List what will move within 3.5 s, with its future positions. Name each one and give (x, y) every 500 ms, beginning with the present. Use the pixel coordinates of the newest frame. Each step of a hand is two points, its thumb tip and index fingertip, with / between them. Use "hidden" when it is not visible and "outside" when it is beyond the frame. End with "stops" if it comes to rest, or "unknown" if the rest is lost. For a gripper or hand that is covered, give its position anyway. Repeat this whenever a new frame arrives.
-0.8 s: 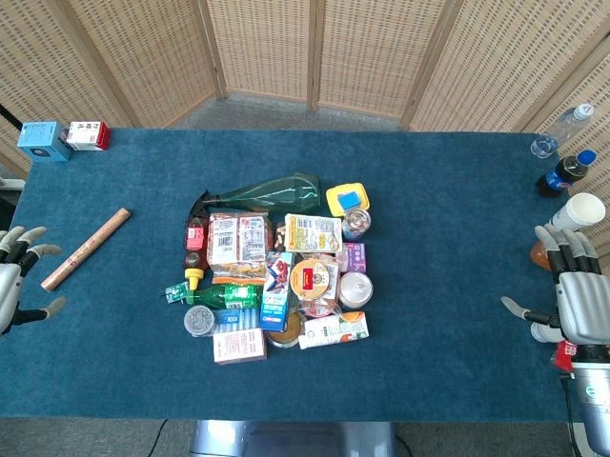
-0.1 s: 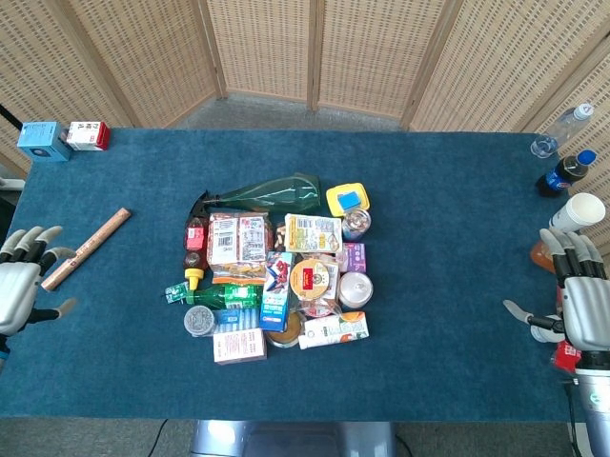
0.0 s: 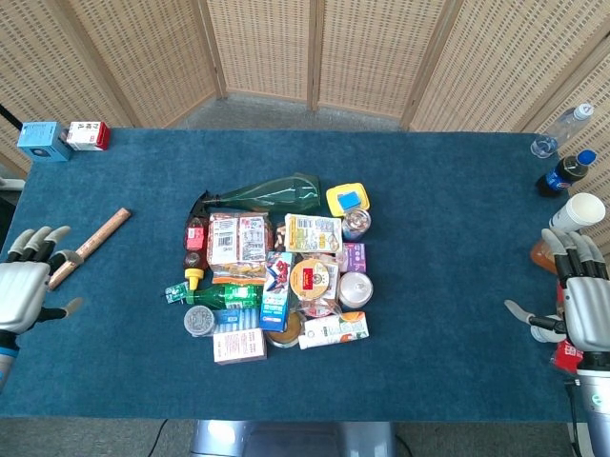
small green gum pack: (177, 292) (177, 292) (177, 292) (177, 292) (177, 292) (176, 296) (172, 294) (147, 261)
left robot hand: (82, 300)/(82, 261) (116, 306)/(121, 267) (147, 312)/(157, 273) (161, 313)/(169, 276) (171, 312)/(179, 276) (178, 311)/(182, 284) (176, 306)/(175, 282) (154, 273)/(148, 248)
right robot hand: (506, 302)/(544, 230) (514, 302)/(555, 231) (523, 303)/(566, 232) (531, 305)/(578, 235) (539, 307)/(589, 237) (550, 309)/(604, 242) (555, 310)/(608, 244) (540, 308)/(594, 238)

